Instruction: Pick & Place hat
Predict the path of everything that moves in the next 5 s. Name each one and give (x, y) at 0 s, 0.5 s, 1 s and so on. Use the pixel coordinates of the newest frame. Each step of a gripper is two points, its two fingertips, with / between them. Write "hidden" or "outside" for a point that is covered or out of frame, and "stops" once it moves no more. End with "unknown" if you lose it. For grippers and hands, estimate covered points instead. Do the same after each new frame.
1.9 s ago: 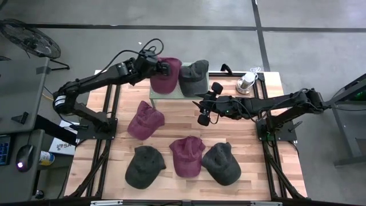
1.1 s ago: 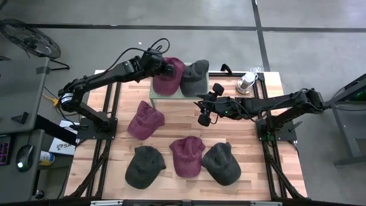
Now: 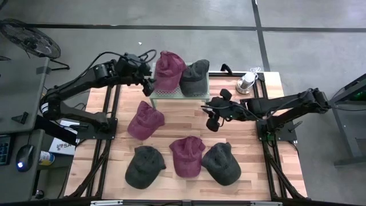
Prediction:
dark grey baseball cap: (221, 164) (221, 164) (221, 164) (221, 164) (221, 164) (221, 163) (221, 161) (221, 159) (217, 144) (211, 120) (200, 89)
robot's left gripper: (152, 73)/(157, 80) (151, 90)/(155, 98) (153, 100)/(155, 108) (156, 108)/(158, 117) stops
robot's right gripper: (203, 111)/(205, 106) (216, 131)/(218, 126) (222, 142)/(225, 138) (223, 152)/(225, 147) (220, 157)/(222, 152) (220, 161)/(224, 152) (220, 158)/(223, 151) (221, 154)/(221, 154) (221, 143)/(221, 143) (214, 116)/(214, 116) (205, 82)/(205, 82)

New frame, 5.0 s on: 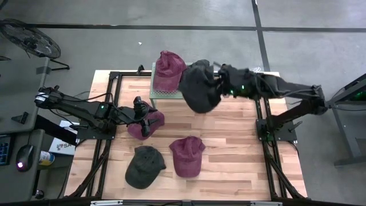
dark grey baseball cap: (200, 89) (194, 80) (189, 73) (191, 73) (191, 72) (191, 72) (192, 73) stops
robot's right gripper: (205, 82)/(205, 82) (195, 67)/(195, 67) (192, 66)/(192, 66) (195, 65)/(195, 65) (195, 65)/(195, 65) (199, 65)/(199, 65) (198, 66)/(198, 66) (197, 68)/(197, 68) (194, 70)/(197, 68) (195, 70)/(199, 67) (196, 97)/(198, 91)

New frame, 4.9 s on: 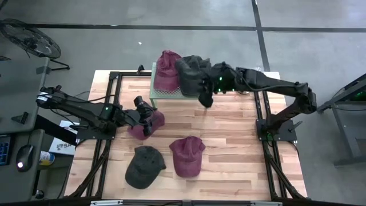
maroon baseball cap: (145, 121) (145, 121) (145, 121) (145, 121) (145, 121) (145, 121) (143, 123) (141, 123) (142, 124) (147, 118) (153, 107)
robot's left gripper: (158, 109)/(160, 117) (150, 113)/(152, 120) (144, 113)/(148, 120) (140, 109)/(148, 117) (135, 111)/(144, 118) (139, 113)/(148, 120) (138, 117)/(145, 123) (140, 120)/(140, 120) (142, 119)/(142, 119) (148, 124)/(148, 124) (152, 111)/(152, 111)
robot's right gripper: (195, 91)/(198, 86) (198, 114)/(200, 107) (199, 122)/(200, 115) (200, 123)/(202, 117) (204, 124)/(206, 117) (211, 129)/(214, 123) (214, 134)/(216, 127) (214, 134)/(216, 128) (214, 133)/(217, 126) (214, 133)/(217, 126) (212, 130)/(214, 123)

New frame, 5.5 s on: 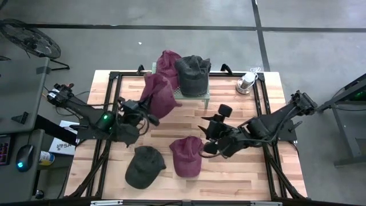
maroon baseball cap: (159, 96) (165, 88) (171, 80) (172, 82) (173, 84) (172, 80) (170, 86) (168, 90) (166, 99) (169, 107) (170, 118)
robot's left gripper: (152, 94)/(152, 94) (165, 84)/(165, 84) (162, 78)/(162, 78) (163, 79)/(163, 79) (165, 82)/(165, 82) (156, 87)/(163, 96) (144, 90)/(150, 105) (153, 88)/(158, 104) (166, 89)/(168, 103) (162, 91)/(164, 104) (164, 100)/(164, 113)
robot's right gripper: (199, 125)/(202, 118) (179, 117)/(182, 110) (177, 110)/(181, 103) (173, 109)/(176, 102) (176, 105)/(176, 105) (187, 101)/(187, 101) (182, 106)/(182, 106) (183, 110)/(183, 110) (183, 114)/(183, 114) (187, 120)/(187, 119) (191, 130)/(191, 130)

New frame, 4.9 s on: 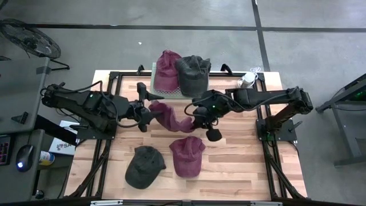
maroon baseball cap: (170, 117) (170, 121) (170, 121) (170, 120) (169, 116) (167, 112) (166, 107) (162, 101) (158, 94) (157, 87) (158, 82)
robot's left gripper: (164, 97)/(164, 110) (166, 104)/(164, 117) (170, 105)/(168, 118) (167, 104)/(167, 110) (165, 103)/(165, 104) (158, 117)/(158, 118) (153, 119)/(153, 120) (152, 111)/(152, 112) (145, 97)/(145, 98) (143, 73)/(144, 74) (152, 60)/(152, 61)
robot's right gripper: (191, 129)/(191, 128) (190, 132)/(190, 132) (189, 132)/(189, 132) (188, 131)/(188, 131) (187, 126)/(187, 126) (185, 115)/(185, 115) (185, 115)/(185, 114) (186, 112)/(186, 108) (194, 107)/(195, 100) (195, 106)/(197, 100) (200, 109)/(202, 102)

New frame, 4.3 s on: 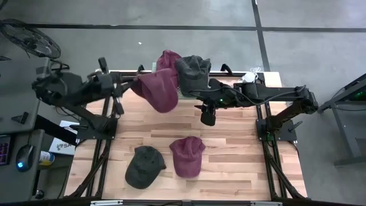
maroon baseball cap: (156, 89) (157, 84) (158, 79) (160, 74) (163, 71) (165, 69) stops
black handheld camera device: hidden hidden hidden hidden hidden (121, 198) (128, 194) (131, 191) (126, 189) (124, 198) hidden
robot's left gripper: (139, 77)/(139, 78) (150, 65)/(151, 66) (153, 62)/(153, 63) (150, 62)/(150, 63) (156, 54)/(156, 55) (161, 50)/(161, 50) (164, 48)/(164, 48) (164, 46)/(164, 49) (160, 38)/(161, 42) (161, 42)/(162, 45) (161, 74)/(160, 78)
robot's right gripper: (195, 106)/(197, 100) (197, 107)/(199, 101) (204, 110)/(206, 104) (206, 110)/(208, 104) (206, 109)/(208, 103) (205, 109)/(208, 103) (205, 109)/(208, 103) (205, 109)/(208, 103) (205, 110)/(208, 104) (204, 112)/(207, 106) (198, 137)/(200, 131)

